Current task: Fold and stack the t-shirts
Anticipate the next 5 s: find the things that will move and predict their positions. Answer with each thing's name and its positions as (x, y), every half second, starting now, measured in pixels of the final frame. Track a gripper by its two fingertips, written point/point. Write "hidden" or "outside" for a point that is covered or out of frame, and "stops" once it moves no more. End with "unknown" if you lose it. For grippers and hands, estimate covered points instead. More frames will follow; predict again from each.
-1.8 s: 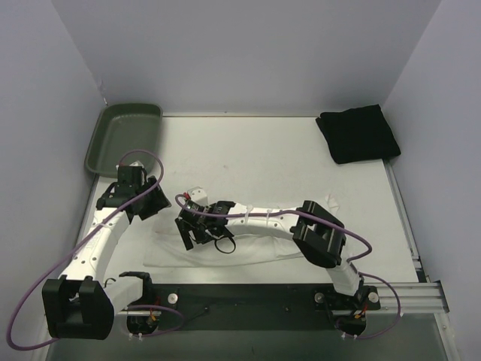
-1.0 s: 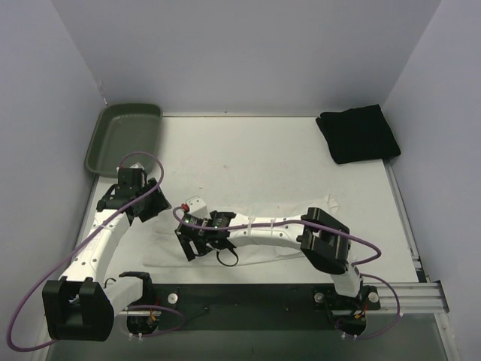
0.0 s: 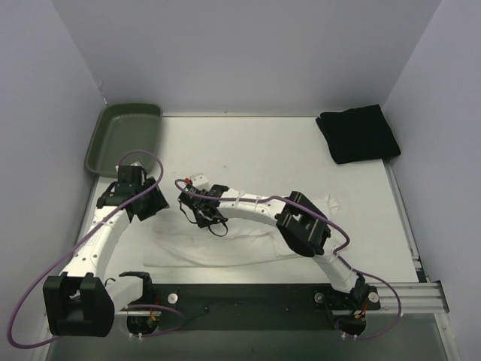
white t-shirt: (238, 234) (238, 234) (238, 234) (238, 234) (238, 233) (238, 233) (238, 232) (227, 220) (214, 206) (210, 201) (210, 201)
robot's left gripper: (155, 212)/(168, 205) (155, 212)/(168, 205) (155, 212)/(168, 205) (156, 212)/(168, 205) (171, 206)/(171, 206) (174, 204)/(174, 204) (174, 204)/(174, 204) (172, 204)/(172, 204) (171, 204)/(171, 204) (164, 207)/(177, 202) (178, 241)/(197, 231)
robot's right gripper: (205, 224)/(207, 223) (202, 232)/(204, 231) (201, 241)/(202, 240) (205, 247)/(207, 246) (274, 217)/(276, 217) (299, 220)/(301, 221) (292, 211)/(294, 212) (261, 178)/(263, 179) (245, 153)/(246, 154) (244, 128)/(258, 142) (252, 153)/(272, 159)

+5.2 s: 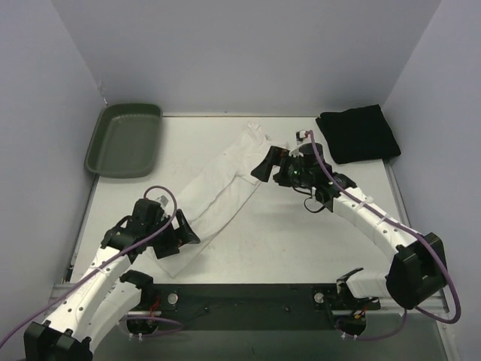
white t-shirt: (210, 201) (214, 199) (223, 196) (241, 197) (255, 200) stops
robot's left gripper: (179, 251)/(199, 240) (177, 258)/(199, 247) (183, 256)/(205, 247) (243, 253)/(266, 251) (280, 258)/(303, 258) (276, 248)/(301, 252) (211, 218)/(233, 213) (198, 226)/(220, 220) (191, 227)/(212, 221) stops
robot's right gripper: (253, 172)/(274, 176) (256, 174)/(277, 177) (258, 178)/(279, 180) (267, 180)/(289, 183) (279, 182)/(302, 186) (278, 182)/(301, 187) (246, 219)/(261, 218) (234, 249)/(246, 246) (237, 252)/(247, 249) (248, 251)/(254, 249) (253, 248)/(255, 248)

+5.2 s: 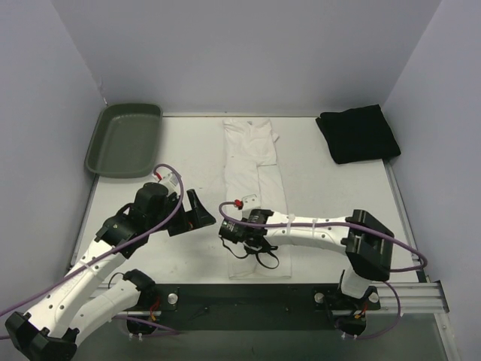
robot's left gripper: (195, 226)/(215, 219) (196, 227)/(215, 220) (193, 226)/(213, 219) (189, 223)/(209, 216) (187, 225)/(208, 218) (187, 225)/(208, 218) (187, 225)/(208, 218) (197, 231)/(218, 225) (216, 269)/(236, 266) (226, 271)/(242, 265) (235, 274)/(236, 274)
robot's right gripper: (257, 247)/(262, 246) (247, 251)/(274, 246) (226, 249)/(252, 243) (220, 249)/(245, 242) (232, 257)/(257, 250) (242, 265)/(268, 259) (248, 269)/(274, 263) (262, 247)/(289, 245) (285, 238)/(312, 242) (287, 244)/(314, 247) (288, 245)/(314, 249)

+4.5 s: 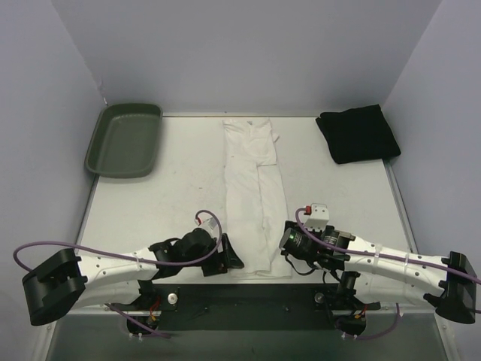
white t-shirt: (255, 200) (255, 200) (255, 200) (253, 200) (252, 200) (252, 201) (251, 203) (251, 195) (252, 181) (253, 177) (253, 175)
robot's left gripper: (227, 271)/(243, 265) (236, 274)/(236, 274) (232, 272)/(232, 272) (226, 272)/(226, 272) (226, 272)/(226, 272) (224, 272)/(224, 272) (221, 277)/(221, 277) (230, 253)/(230, 253) (224, 223)/(224, 223) (238, 191)/(238, 191) (232, 185)/(232, 185)
robot's right gripper: (287, 245)/(314, 248) (287, 245)/(314, 249) (284, 253)/(308, 258) (275, 269)/(294, 272) (276, 272)/(284, 274) (280, 274)/(282, 274) (281, 279)/(283, 279) (277, 256)/(279, 256) (287, 218)/(289, 218) (278, 200)/(280, 200) (277, 185)/(279, 185)

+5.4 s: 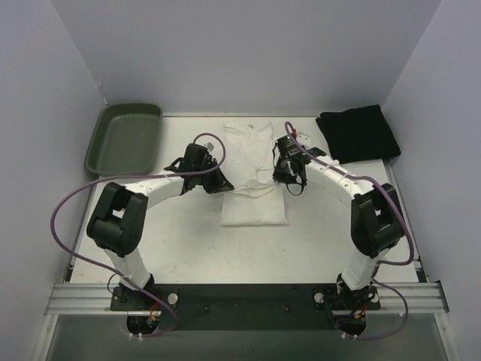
white t-shirt: (253, 174) (253, 174) (253, 174) (253, 174) (253, 174) (253, 174) (253, 174) (250, 180) (245, 192) (243, 190) (242, 183)
robot's left gripper: (232, 188)/(232, 188) (220, 179)/(235, 168) (223, 190)/(240, 182) (209, 228)/(227, 221) (222, 219)/(236, 212) (231, 219)/(231, 219) (231, 219)/(231, 219) (226, 219)/(226, 219) (222, 231)/(222, 231) (214, 229)/(214, 229) (215, 209)/(215, 209)
robot's right gripper: (277, 179)/(278, 180) (267, 165)/(291, 174) (264, 189)/(291, 194) (282, 217)/(308, 224) (284, 217)/(309, 225) (283, 218)/(307, 226) (280, 217)/(299, 224) (281, 216)/(284, 218) (278, 227)/(280, 228) (273, 232)/(275, 232) (274, 189)/(276, 190)

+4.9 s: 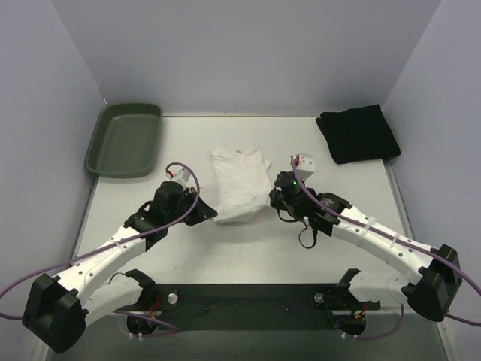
white t-shirt: (242, 184) (243, 179) (243, 171) (239, 164) (234, 161) (234, 162) (233, 162) (244, 181) (254, 214) (257, 224) (257, 227)
robot's left gripper: (216, 212)/(216, 212) (219, 178)/(219, 178) (220, 161)/(220, 161) (212, 160)/(212, 160) (196, 181)/(206, 168) (202, 159)/(216, 146) (211, 172)/(226, 161) (203, 183)/(219, 174) (196, 202)/(212, 194) (220, 221)/(238, 217) (236, 202)/(254, 198)
robot's right gripper: (272, 193)/(274, 194) (269, 168)/(271, 168) (267, 149)/(269, 150) (256, 141)/(257, 141) (233, 130)/(252, 137) (233, 138)/(254, 143) (227, 154)/(247, 159) (238, 186)/(260, 189) (241, 233)/(267, 233) (249, 207)/(278, 207) (263, 202)/(292, 204)

